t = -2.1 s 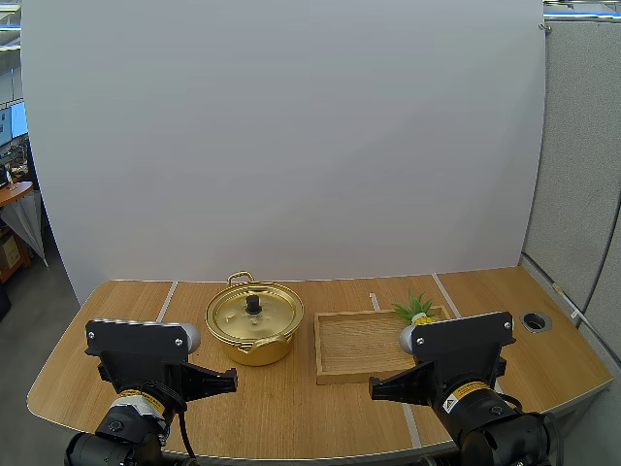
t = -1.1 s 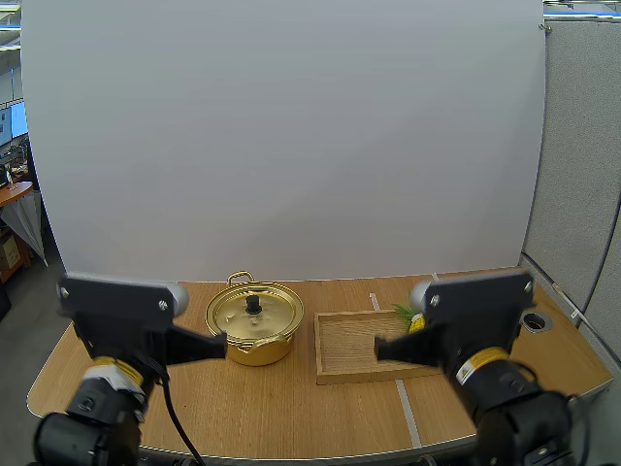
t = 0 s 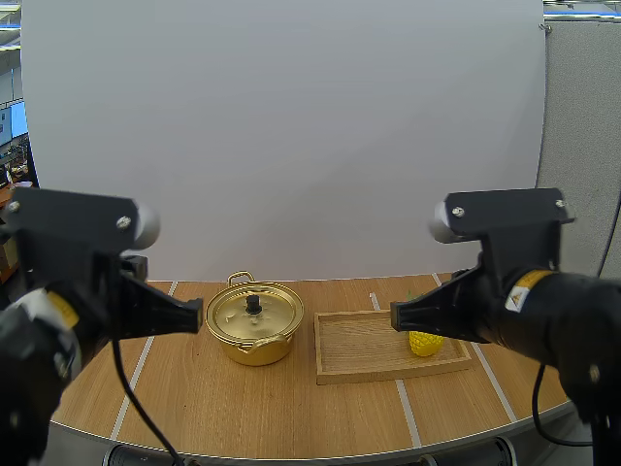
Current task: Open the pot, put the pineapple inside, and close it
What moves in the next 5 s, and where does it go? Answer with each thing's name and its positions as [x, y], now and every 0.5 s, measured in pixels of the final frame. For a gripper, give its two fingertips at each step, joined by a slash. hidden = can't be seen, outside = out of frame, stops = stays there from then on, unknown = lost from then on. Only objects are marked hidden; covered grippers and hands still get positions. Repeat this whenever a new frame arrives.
gold pot lid with black knob: [254, 311] [254, 311] [254, 311] [254, 311] [254, 311] [254, 311] [254, 310] [253, 292] [250, 224] hidden hidden
left gripper: [133, 260]/[141, 261] [169, 276]/[175, 277] [192, 303]/[208, 263] [215, 320]/[236, 283] [243, 300]/[263, 270] [252, 314]/[268, 285] [255, 316]/[265, 294] [253, 291]/[259, 281] [246, 224]/[252, 214] outside outside
right gripper: [453, 275]/[460, 273] [426, 284]/[432, 280] [399, 311]/[395, 266] stops

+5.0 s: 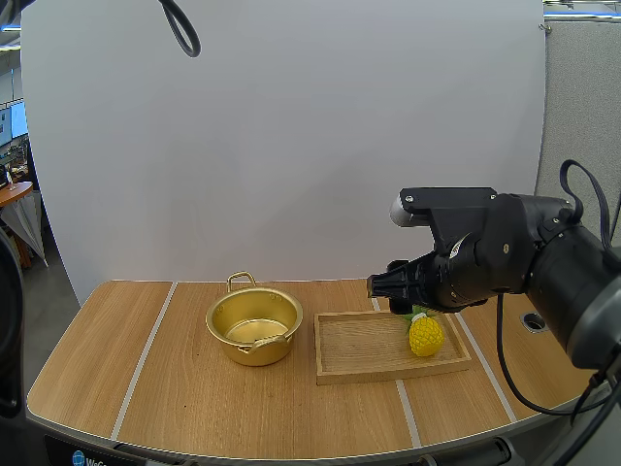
yellow toy pineapple: [422, 328] [422, 328] [422, 328] [422, 328] [422, 328] [422, 328] [422, 328] [416, 320] [375, 275] [286, 264] [254, 286]
right gripper: [397, 312]/[393, 266] [390, 303]/[387, 265] [411, 300]/[407, 265] [417, 314]/[413, 282] [416, 322]/[416, 294] [410, 330]/[427, 305] [408, 340]/[438, 320] [403, 338]/[435, 322] [368, 297]/[395, 277] [280, 288]/[307, 265] [245, 308]/[274, 285]

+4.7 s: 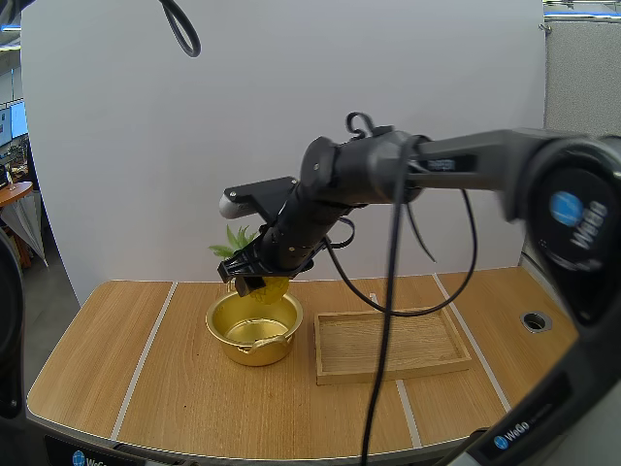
yellow toy pineapple: [254, 270] [254, 296] [257, 311] [259, 321] stops
right gripper: [246, 294]/[276, 271] [244, 317]/[273, 295] [248, 329]/[273, 307] [248, 337]/[276, 311] [241, 312]/[278, 291] [277, 253]/[261, 210] [315, 306]/[334, 262] [354, 359]/[408, 314] [384, 351]/[425, 311] stops

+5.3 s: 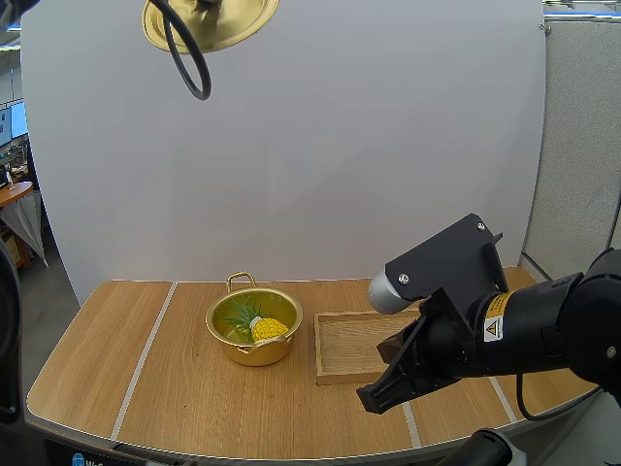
gold pot lid with black knob: [211, 10] [238, 157] [245, 226] [253, 284] [258, 299] [257, 302] [252, 308] stops
left gripper: [206, 4]/[213, 0] [233, 154]/[240, 143] [242, 224]/[249, 213] [251, 283]/[258, 274] [256, 298]/[263, 289] [255, 301]/[262, 291] [250, 309]/[257, 300] [252, 311]/[259, 301] [247, 309]/[265, 312] [234, 273]/[259, 268] [219, 215]/[244, 183]

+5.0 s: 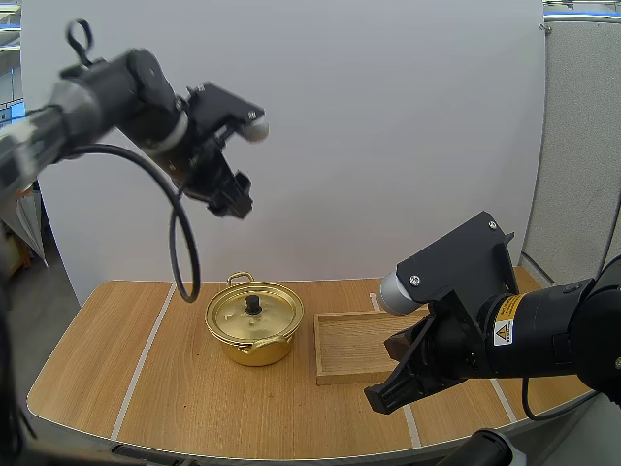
left gripper: [219, 215]/[244, 183] [205, 242]/[232, 216] [190, 269]/[221, 249] [177, 301]/[210, 284] [172, 349]/[200, 332] [114, 224]/[173, 211] [125, 242]/[176, 234] [143, 294]/[182, 288] [158, 317]/[180, 314] [170, 329]/[176, 329] [170, 329]/[175, 329]
right gripper: [392, 349]/[434, 311] [398, 345]/[443, 310] [403, 341]/[452, 309] [408, 333]/[462, 305] [412, 311]/[471, 291] [423, 223]/[486, 216] [413, 252]/[465, 247] [414, 299]/[451, 294] [421, 319]/[441, 316] [426, 330]/[432, 329] [426, 331]/[432, 330]

